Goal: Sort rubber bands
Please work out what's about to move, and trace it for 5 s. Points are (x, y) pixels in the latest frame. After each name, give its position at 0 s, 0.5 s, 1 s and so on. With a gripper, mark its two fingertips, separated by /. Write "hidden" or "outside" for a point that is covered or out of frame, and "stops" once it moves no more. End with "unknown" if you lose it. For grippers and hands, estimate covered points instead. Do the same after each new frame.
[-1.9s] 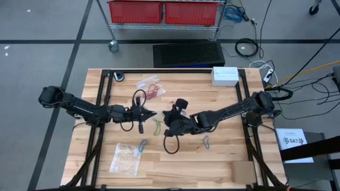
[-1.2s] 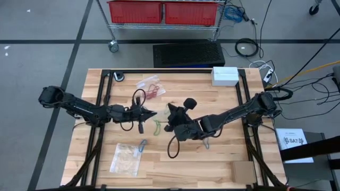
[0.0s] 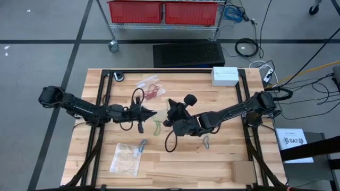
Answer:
green rubber band: (168, 105) (167, 108) (168, 109) (171, 107) (171, 106) (169, 111) (167, 114) stops
robot's right gripper: (170, 99)/(170, 99) (169, 103)/(169, 103) (172, 105)/(172, 105) (176, 101)/(176, 101) (175, 100)/(175, 100) (174, 103)/(174, 103) (173, 102)/(173, 102) (186, 132)/(186, 132) (190, 124)/(190, 122) (186, 129)/(193, 122) (186, 132)/(193, 125)

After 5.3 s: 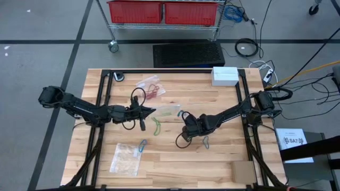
clear plastic zip bag: (166, 111) (166, 112) (166, 114) (166, 114) (166, 114) (166, 114) (165, 114) (165, 113) (162, 110) (158, 105) (158, 103)
green rubber band: (166, 114) (166, 115) (166, 116) hidden hidden hidden hidden (165, 114) (164, 112) (163, 107) (161, 104)
green rubber band: hidden hidden (168, 117) (164, 110) (163, 109) (162, 109) (163, 111) (163, 113) (162, 111) (160, 108) (159, 104)
robot's left gripper: (156, 109)/(156, 109) (156, 109)/(156, 109) (156, 111)/(156, 111) (156, 112)/(156, 112) (156, 112)/(156, 112) (156, 112)/(156, 112) (156, 112)/(156, 112) (156, 112)/(156, 112) (152, 107)/(152, 107) (146, 104)/(146, 104) (146, 105)/(146, 105)
robot's right gripper: (189, 131)/(193, 127) (191, 133)/(192, 133) (170, 114)/(170, 114) (167, 107)/(167, 107) (165, 107)/(165, 107) (165, 106)/(165, 106) (167, 112)/(167, 112) (167, 114)/(168, 109) (180, 115)/(182, 108) (163, 126)/(165, 121) (156, 123)/(159, 116)

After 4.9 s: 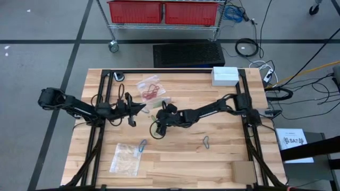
clear plastic zip bag: (158, 103) (158, 102) (158, 103) (161, 107) (164, 112) (164, 112) (164, 112) (164, 114) (164, 114) (164, 108) (164, 107)
green rubber band: (161, 104) (161, 103) (161, 103) (162, 109) (163, 115) (163, 115) (162, 115) (162, 116) (164, 116) (163, 109) (163, 109)
green rubber band: (159, 105) (159, 103) (159, 104) (160, 109) (161, 115) (161, 115) (161, 115) (161, 116) (162, 116) (161, 109) (161, 109)
green rubber band: (155, 120) hidden hidden hidden (162, 108) (162, 110) (160, 110) (160, 114) (163, 115) (163, 109) (162, 108)
robot's left gripper: (146, 105)/(146, 105) (146, 105)/(146, 105) (147, 105)/(147, 105) (150, 108)/(150, 108) (153, 111)/(153, 111) (153, 111)/(153, 111) (153, 111)/(153, 111) (153, 111)/(153, 111) (153, 112)/(153, 112) (152, 106)/(152, 106) (152, 106)/(152, 106)
robot's right gripper: (156, 122)/(159, 115) (159, 122)/(160, 119) (157, 121)/(157, 121) (161, 110)/(161, 110) (165, 107)/(165, 107) (166, 108)/(166, 108) (165, 107)/(165, 107) (161, 109)/(161, 107) (176, 109)/(178, 102) (171, 131)/(173, 126) (160, 131)/(163, 124)

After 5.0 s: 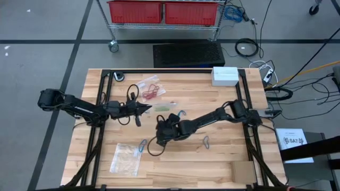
robot's right gripper: (160, 131)/(163, 124) (161, 129)/(164, 124) (163, 130)/(163, 130) (162, 128)/(162, 127) (161, 132)/(164, 126) (162, 129)/(163, 129) (158, 121)/(158, 121) (161, 106)/(161, 106) (163, 105)/(163, 105) (163, 105)/(163, 105) (161, 109)/(161, 108)

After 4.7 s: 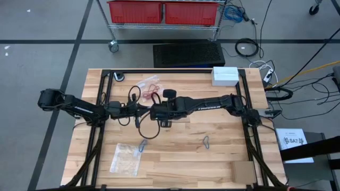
clear plastic zip bag: hidden hidden (164, 110) (164, 111) (164, 113) (164, 121) (164, 129) (161, 127) (159, 133) (161, 135) (163, 137)
green rubber band: hidden hidden hidden (161, 112) (161, 112) (161, 116) (161, 120) (158, 120) (159, 128) (159, 132) (159, 135)
green rubber band: hidden hidden hidden (160, 112) (159, 112) (159, 117) (160, 121) (157, 121) (158, 128) (158, 132) (158, 136)
green rubber band: hidden hidden hidden (161, 112) (161, 112) (161, 116) (162, 120) (159, 120) (160, 128) (160, 131) (160, 135)
green rubber band: hidden hidden hidden (163, 112) (162, 113) (161, 118) (161, 122) (159, 122) (160, 129) (160, 133) (160, 136)
robot's left gripper: (152, 108)/(152, 108) (152, 108)/(152, 108) (152, 108)/(152, 108) (151, 108)/(151, 108) (154, 113)/(154, 113) (155, 123)/(155, 126) (157, 124)/(156, 131) (151, 121)/(151, 124) (151, 132)/(151, 132) (159, 127)/(159, 128) (159, 125)/(159, 125)
robot's right gripper: (163, 106)/(163, 106) (160, 111)/(161, 107) (166, 110)/(167, 102) (179, 114)/(181, 108) (184, 129)/(186, 123) (180, 136)/(182, 130) (179, 139)/(181, 135) (177, 122)/(177, 122) (178, 132)/(178, 131) (182, 142)/(186, 137) (179, 128)/(179, 128)

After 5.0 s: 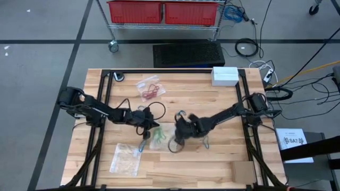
clear plastic zip bag: (163, 137) (164, 136) (166, 136) (172, 135) (173, 134) (174, 133) (173, 133) (171, 134) (170, 131) (168, 127) (167, 126)
green rubber band: (159, 135) (157, 135) (158, 134) (166, 139) (168, 138) (171, 137) (168, 136) (167, 136) (166, 132) (163, 128) (162, 126)
green rubber band: (158, 136) (156, 135) (157, 135) (165, 139) (167, 138) (169, 137) (167, 136) (166, 136) (165, 132) (162, 128) (161, 126)
green rubber band: (160, 135) (159, 134) (159, 134) (167, 138) (169, 137) (172, 136) (169, 135) (168, 135) (166, 131) (163, 127) (163, 125)
green rubber band: (160, 136) (158, 136) (159, 136) (168, 140) (170, 138) (172, 138) (170, 137) (168, 136) (167, 133) (163, 128) (163, 127)
robot's left gripper: (159, 125)/(159, 125) (158, 117)/(158, 117) (156, 113)/(157, 113) (155, 116)/(155, 117) (155, 116)/(155, 120) (155, 116)/(155, 120) (155, 116)/(155, 120) (155, 116)/(155, 120) (155, 120)/(155, 124) (158, 119)/(157, 123) (160, 120)/(159, 123)
robot's right gripper: (179, 128)/(179, 128) (174, 132)/(177, 128) (174, 128)/(176, 126) (171, 121)/(171, 121) (170, 125)/(171, 121) (169, 122)/(171, 118) (171, 122)/(172, 121) (171, 122)/(171, 122) (170, 120)/(170, 120) (165, 119)/(165, 119) (165, 118)/(165, 118)

